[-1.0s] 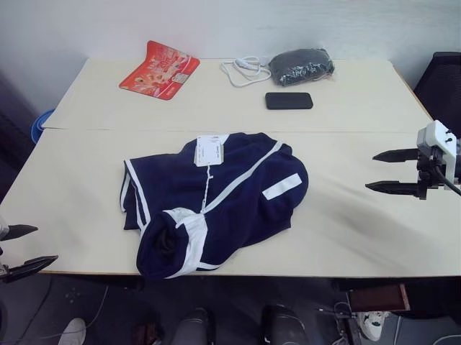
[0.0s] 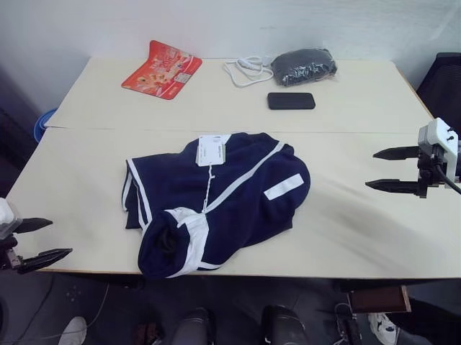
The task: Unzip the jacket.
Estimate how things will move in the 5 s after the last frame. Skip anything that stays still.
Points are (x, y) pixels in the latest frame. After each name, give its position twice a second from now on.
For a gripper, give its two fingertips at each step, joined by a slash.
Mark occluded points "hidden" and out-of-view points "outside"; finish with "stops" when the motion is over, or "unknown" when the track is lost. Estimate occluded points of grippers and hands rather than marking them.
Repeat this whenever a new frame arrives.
navy jacket with white trim: (212, 199) (212, 199) (212, 199) (211, 197) (220, 192) (245, 188) (243, 205) (238, 205) (235, 207) (230, 208) (226, 208)
white paper tag on string: (210, 150) (210, 150) (210, 150) (210, 150) (221, 150) (251, 149) (261, 168) (250, 169) (250, 169) (244, 167) (238, 165)
left gripper: (53, 222)/(73, 250) (95, 222)/(109, 261) (156, 224)/(163, 281) (184, 232)/(189, 270) (187, 229)/(189, 239) (187, 201)/(187, 206) (169, 206)/(168, 211) (160, 221)/(160, 226) (144, 223)/(144, 265) (158, 203)/(159, 240) (171, 183)/(174, 214)
right gripper: (372, 156)/(364, 184) (349, 156)/(345, 185) (307, 154)/(310, 185) (280, 157)/(286, 180) (295, 176)/(298, 185) (333, 199)/(334, 205) (322, 248)/(322, 254) (320, 234)/(320, 240) (328, 216)/(332, 259) (272, 192)/(280, 227) (215, 168)/(228, 196)

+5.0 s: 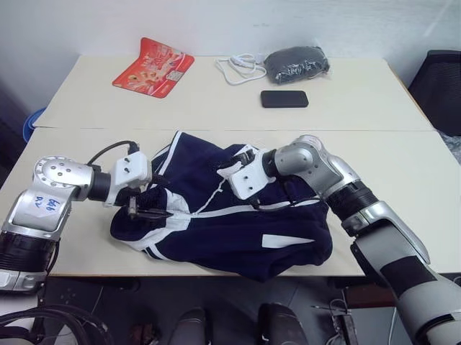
white paper tag on string: (238, 165) (237, 165) (235, 165) (234, 165) (233, 164) (238, 169) (241, 174) (276, 172) (345, 167) hidden (361, 175)
left gripper: (171, 183)/(174, 214) (172, 183)/(175, 215) (173, 183)/(175, 213) (174, 182)/(176, 212) (173, 184)/(175, 214) (191, 195)/(189, 223) (197, 202)/(194, 223) (194, 205)/(189, 226) (192, 205)/(188, 226) (187, 206)/(185, 227) (136, 191)/(137, 224)
right gripper: (215, 168)/(228, 196) (217, 168)/(227, 195) (218, 174)/(229, 197) (214, 181)/(221, 195) (210, 190)/(212, 194) (226, 198)/(228, 202) (233, 203)/(235, 207) (274, 196)/(274, 200) (342, 181)/(343, 185) (354, 165)/(354, 168) (376, 158)/(369, 189)

